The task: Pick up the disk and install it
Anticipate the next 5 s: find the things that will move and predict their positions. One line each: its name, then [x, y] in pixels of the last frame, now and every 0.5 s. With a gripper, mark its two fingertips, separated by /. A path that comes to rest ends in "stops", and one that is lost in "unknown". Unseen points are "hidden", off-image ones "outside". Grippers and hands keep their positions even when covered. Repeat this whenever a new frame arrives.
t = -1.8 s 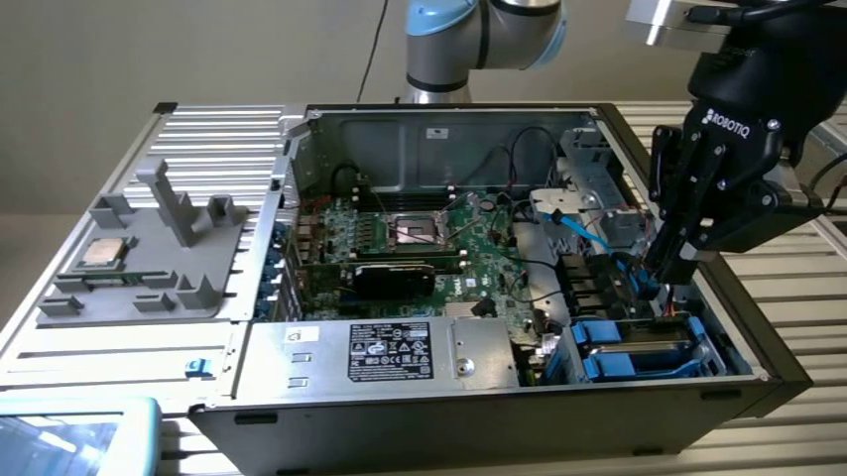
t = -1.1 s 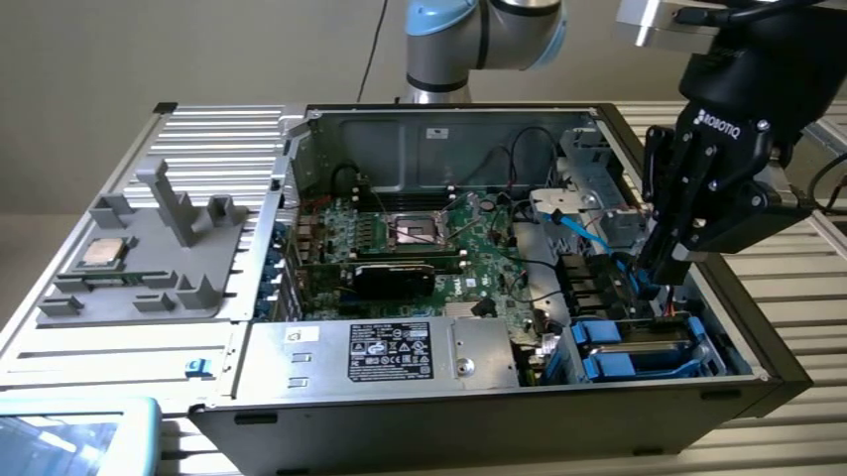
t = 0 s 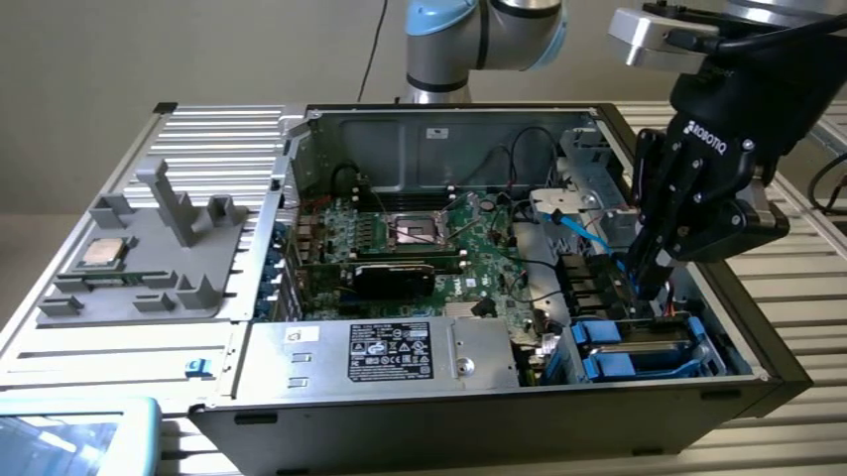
gripper: [641, 267]/[650, 281] [640, 271]/[649, 284] [642, 275]/[651, 289] [639, 275]/[647, 289] [639, 278]/[647, 293] [637, 280]/[645, 294] stops

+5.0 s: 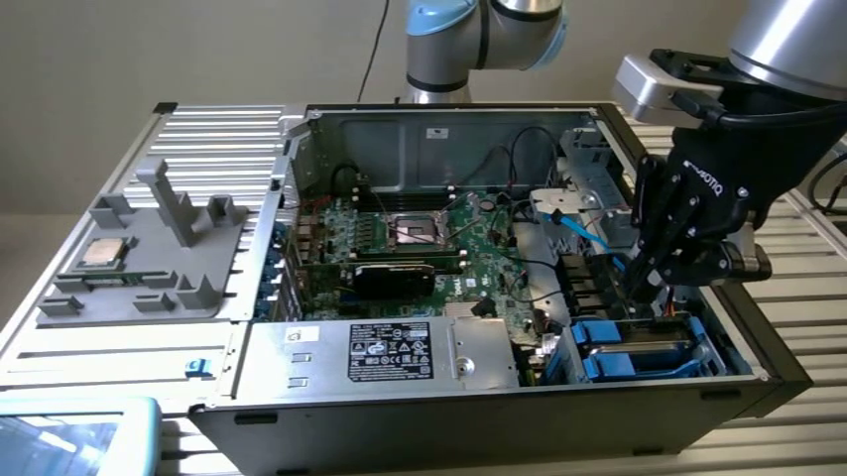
gripper: [638, 287]/[641, 292] [638, 292]/[641, 297] [637, 296]/[640, 302] [634, 302]/[637, 308] [634, 302]/[637, 308] [635, 304]/[638, 310] stops

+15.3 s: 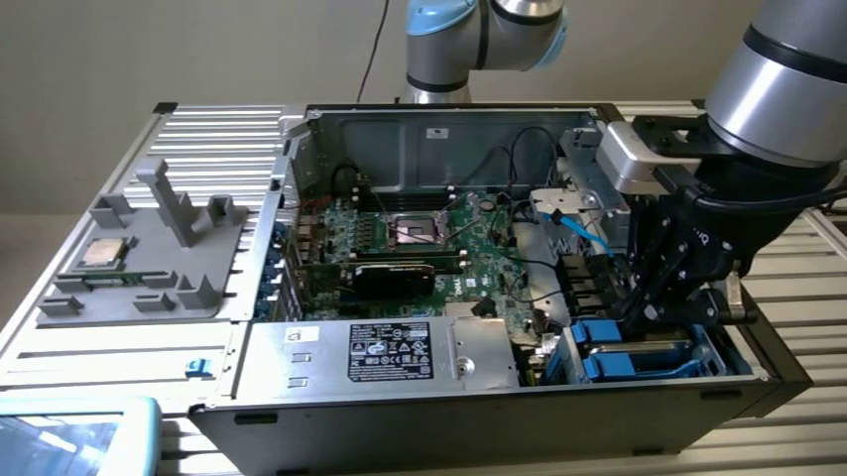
gripper: [637, 315]/[640, 321] [637, 315]/[640, 321] [636, 313]/[641, 323] [640, 298]/[651, 318] [647, 282]/[659, 301] [650, 269]/[662, 288] [650, 269]/[662, 288] [650, 269]/[662, 288] [650, 269]/[662, 288] [655, 276]/[657, 280] [656, 278]/[656, 278]

